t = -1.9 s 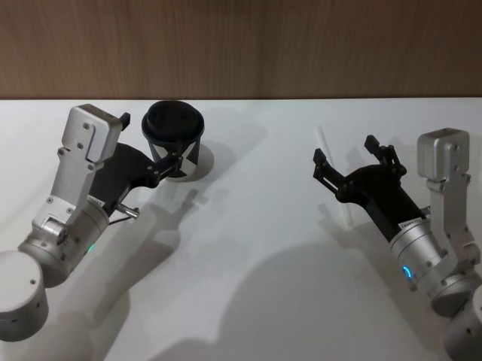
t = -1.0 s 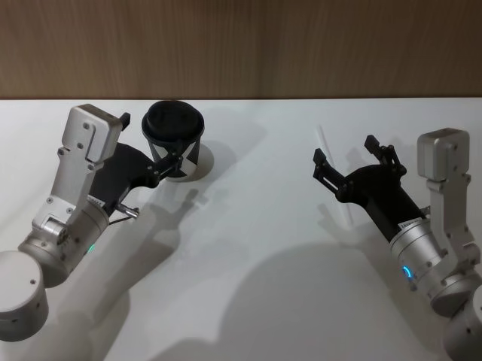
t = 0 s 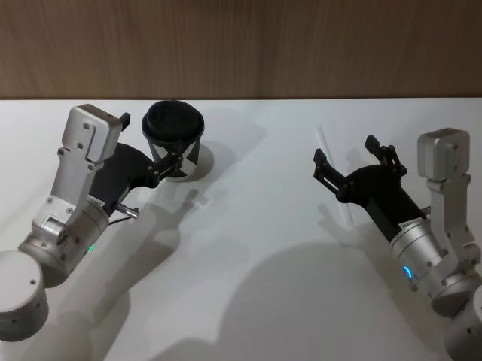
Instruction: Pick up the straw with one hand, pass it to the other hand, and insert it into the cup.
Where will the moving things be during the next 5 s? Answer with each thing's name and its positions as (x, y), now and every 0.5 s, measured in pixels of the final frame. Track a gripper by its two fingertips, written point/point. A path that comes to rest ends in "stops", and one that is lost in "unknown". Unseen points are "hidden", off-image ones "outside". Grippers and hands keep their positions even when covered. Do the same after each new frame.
white straw: (334, 174) (334, 174) (334, 174) (334, 174) (334, 174) (334, 175) (334, 176) (334, 176) (333, 177) (331, 172) (340, 144)
robot's right gripper: (320, 153)/(370, 139) (319, 163)/(368, 150) (324, 174)/(370, 165) (325, 179)/(369, 173) (321, 183)/(364, 177) (321, 184)/(363, 179) (326, 187)/(358, 182) (335, 192)/(347, 189) (336, 196)/(344, 194) (343, 190)/(347, 189) (354, 169)/(356, 168)

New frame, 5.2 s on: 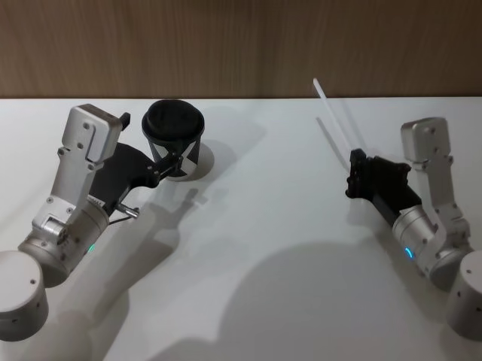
white straw: (343, 133) (331, 93) (307, 68) (278, 51) (249, 33) (233, 23) (229, 18) stops
robot's left gripper: (128, 115)/(178, 142) (128, 115)/(178, 142) (128, 115)/(178, 142) (128, 115)/(178, 142) (128, 115)/(178, 142) (126, 113)/(177, 138) (125, 96)/(177, 116) (128, 70)/(176, 84) (136, 38)/(172, 43) (151, 10)/(168, 4) outside
robot's right gripper: (356, 153)/(357, 152) (346, 117)/(348, 116) (324, 92)/(326, 92) (297, 75)/(298, 74) (272, 58)/(273, 56) (256, 46)/(257, 44) (253, 41)/(253, 40) stops

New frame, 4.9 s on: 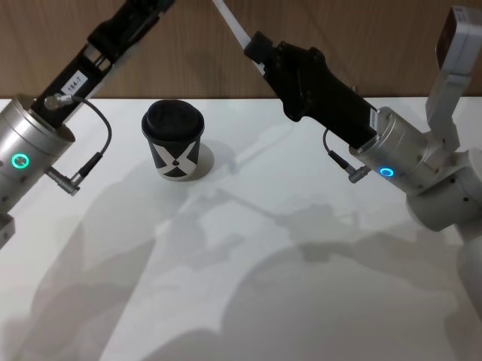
white straw: (228, 17) (228, 17) (228, 17) (228, 17) (228, 17) (228, 17) (227, 16) (223, 15) (218, 14) (220, 14) (224, 13)
robot's right gripper: (251, 39)/(252, 38) (251, 39)/(252, 38) (251, 39)/(252, 38) (251, 39)/(252, 38) (251, 39)/(252, 38) (251, 39)/(252, 38) (251, 39)/(252, 38) (251, 39)/(252, 38) (249, 40)/(251, 35) (241, 46)/(251, 24) (238, 57)/(256, 17)

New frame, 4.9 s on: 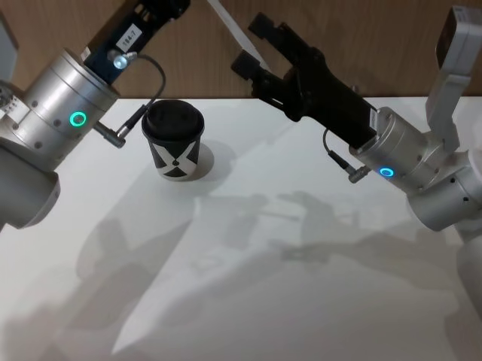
white straw: (225, 16) (217, 4) (204, 9) (192, 29) (182, 40) (178, 42) (178, 42) (182, 44) (183, 50) (185, 57) (188, 72)
robot's left gripper: outside outside outside outside outside/(200, 0) (191, 0)/(193, 1) outside/(193, 1) (196, 2)/(197, 3) (196, 10)/(198, 11) (199, 17)/(200, 17) (200, 25)/(202, 25)

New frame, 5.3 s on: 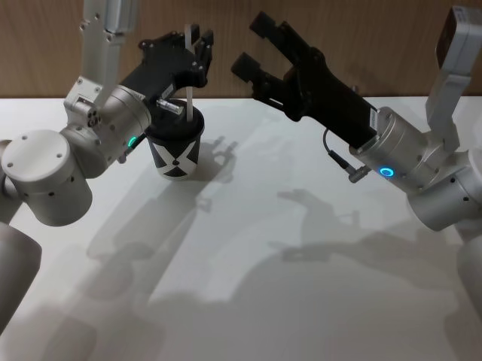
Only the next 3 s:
white straw: (189, 88) (189, 102) (190, 115) stops
robot's left gripper: (198, 29)/(208, 33) (179, 25)/(212, 39) (150, 25)/(202, 47) (136, 41)/(188, 63) (133, 61)/(181, 84) (130, 83)/(175, 108) (132, 96)/(176, 122)
robot's right gripper: (238, 58)/(257, 17) (238, 58)/(257, 17) (238, 58)/(257, 17) (238, 58)/(257, 17) (230, 81)/(250, 41) (233, 115)/(258, 77) (242, 129)/(271, 90)

